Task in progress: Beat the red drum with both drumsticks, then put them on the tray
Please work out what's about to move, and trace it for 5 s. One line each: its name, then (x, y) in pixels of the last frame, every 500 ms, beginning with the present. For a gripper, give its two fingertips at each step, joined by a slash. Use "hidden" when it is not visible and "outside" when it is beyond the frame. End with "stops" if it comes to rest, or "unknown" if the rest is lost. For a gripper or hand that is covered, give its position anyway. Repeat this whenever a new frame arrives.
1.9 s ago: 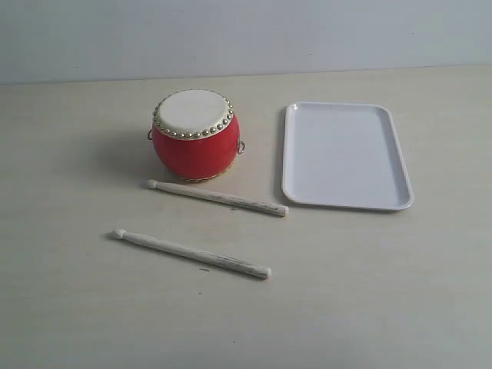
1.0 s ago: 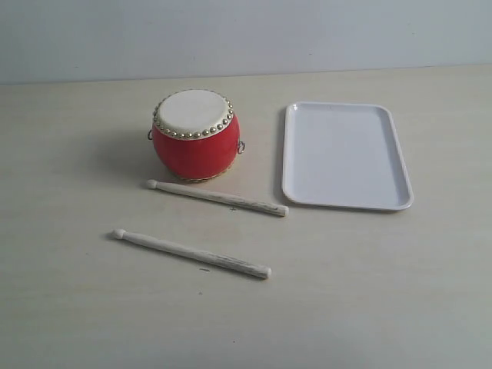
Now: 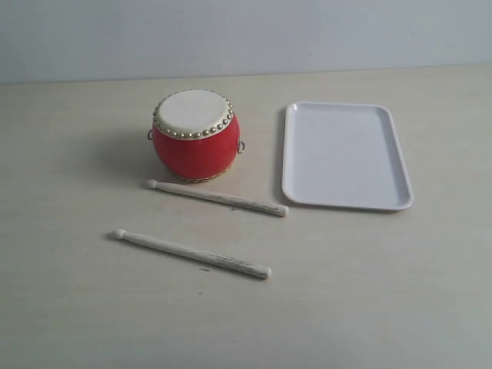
robot's right gripper: outside outside outside outside outside (306, 132)/(306, 132) (240, 306)/(250, 274) (225, 285)/(236, 254) (222, 286)/(234, 256) (217, 282)/(229, 252) (221, 286)/(231, 258)

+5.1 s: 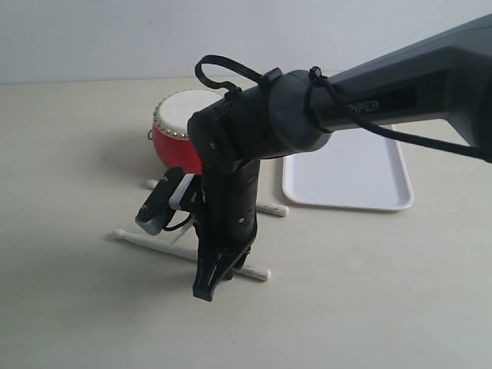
pale wooden drumstick: (192, 254) (147, 138) (130, 68) (107, 64) (104, 65) (104, 65) (104, 66) (104, 66) (100, 63) (92, 64) (77, 74)
robot's left gripper: outside outside outside outside outside outside (73, 77)/(73, 77) (78, 84)/(91, 87) (74, 82)/(91, 83) (86, 79)/(101, 78) (81, 73)/(97, 70)
robot's right gripper: (223, 280)/(230, 263) (176, 178)/(185, 169) (147, 113)/(154, 106) (122, 106)/(127, 98) (120, 108)/(125, 100) (119, 107)/(124, 99) (115, 106)/(120, 99) (118, 112)/(124, 105) (114, 106)/(121, 100) (104, 109)/(111, 103) (78, 125)/(86, 118)

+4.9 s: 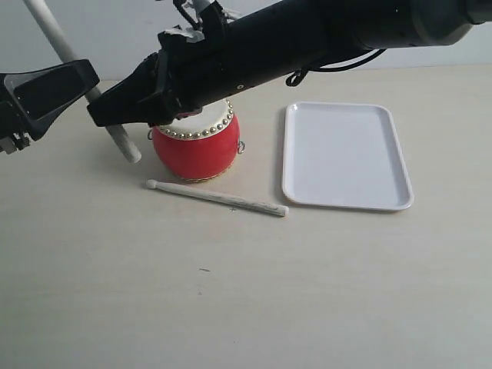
pale wooden drumstick: (79, 73) (68, 77) (64, 78) (61, 79) (43, 84) (26, 106) (19, 119) stops
robot's left gripper: (81, 73)/(97, 70) (83, 72)/(95, 70) (88, 71)/(93, 70) (89, 73)/(94, 72) (62, 78)/(69, 78) (49, 118)/(58, 116) (36, 125)/(46, 125) stops
robot's right gripper: (88, 118)/(95, 112) (77, 125)/(85, 118) (78, 125)/(85, 118) (63, 136)/(94, 107) (129, 133)/(160, 95) (195, 109)/(224, 79) (225, 199)/(243, 170) (227, 212)/(243, 184) (234, 222)/(249, 195) (235, 223)/(249, 195) (240, 213)/(245, 205)

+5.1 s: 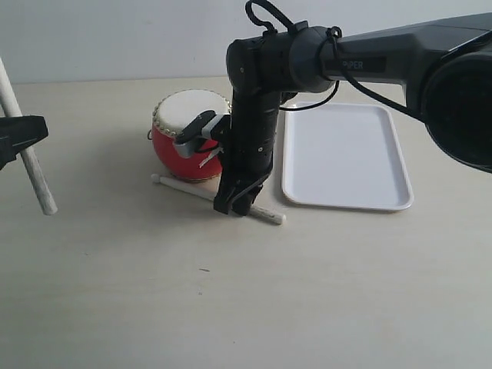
pale wooden drumstick: (17, 121) (18, 118) (20, 121) (7, 71) hidden hidden hidden (52, 132) (92, 129) (107, 123) (111, 123)
pale wooden drumstick: (218, 199) (199, 191) (175, 118) (249, 22) (302, 6) (294, 38) (287, 69) (281, 96) (281, 109) (286, 109) (289, 108)
robot's left gripper: (36, 125)/(46, 125) (37, 123)/(47, 123) (41, 130)/(51, 130) (14, 44)/(25, 43) outside outside outside/(6, 122) (47, 164)/(56, 170) (86, 142)/(95, 149) (105, 133)/(114, 141) (108, 133)/(116, 141)
robot's right gripper: (240, 213)/(245, 205) (222, 208)/(228, 199) (206, 139)/(213, 129) (289, 37)/(299, 26) (316, 30)/(327, 21) (308, 34)/(319, 25) (297, 55)/(307, 47) (300, 120)/(307, 112) (301, 128)/(308, 119) (309, 123)/(315, 114) (309, 123)/(315, 114)

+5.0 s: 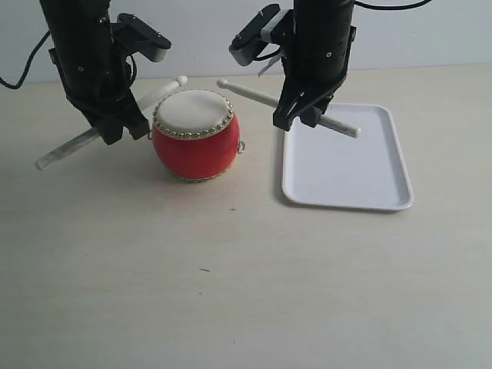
pale wooden drumstick: (111, 123) (95, 112) (105, 143) (81, 75) (83, 76) (89, 83) (94, 89) (96, 90) (81, 67) (93, 87) (118, 152)
pale wooden drumstick: (289, 108) (289, 108) (289, 108) (286, 97) (266, 101) (272, 74) (277, 47) (280, 42) (270, 125) (291, 32) (294, 21)
robot's left gripper: (108, 133)/(116, 141) (90, 122)/(97, 130) (99, 152)/(106, 160) (72, 89)/(81, 98) (73, 89)/(82, 99) (78, 93)/(88, 102) (108, 172)/(115, 180) (85, 100)/(95, 108) (74, 81)/(84, 90) (86, 106)/(95, 115) (110, 168)/(118, 176)
robot's right gripper: (309, 123)/(315, 114) (309, 123)/(315, 114) (310, 123)/(316, 113) (303, 103)/(310, 94) (282, 140)/(290, 133) (294, 49)/(304, 41) (294, 48)/(304, 40) (294, 49)/(304, 40) (278, 136)/(286, 129) (296, 52)/(306, 43) (294, 44)/(304, 35)

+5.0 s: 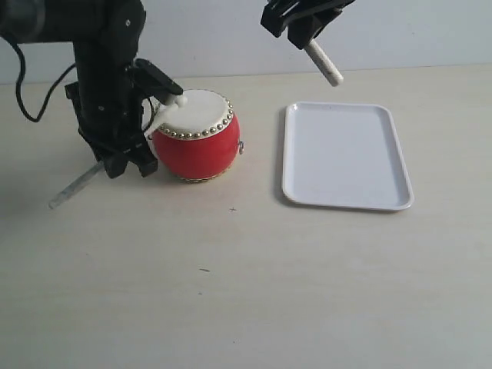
pale wooden drumstick: (118, 152) (79, 65) (71, 55) (68, 51) (68, 52) (98, 57) (131, 78) (134, 73) stops
pale wooden drumstick: (294, 21) (285, 34) (265, 113) (265, 108) (278, 47) (278, 47) (295, 58) (339, 85) (367, 131) (379, 148) (381, 150)
robot's left gripper: (110, 168)/(118, 176) (76, 85)/(86, 93) (66, 70)/(77, 79) (66, 70)/(77, 79) (68, 71)/(78, 80) (106, 76)/(118, 82) (138, 108)/(148, 114) (133, 98)/(144, 104) stops
robot's right gripper: (294, 44)/(304, 35) (288, 54)/(298, 46) (272, 138)/(280, 131) (279, 133)/(288, 126) (283, 74)/(294, 67) (284, 74)/(294, 67) (298, 70)/(308, 64) (343, 108)/(355, 107) (368, 160)/(379, 160) (380, 167)/(391, 167) (379, 167)/(392, 167)

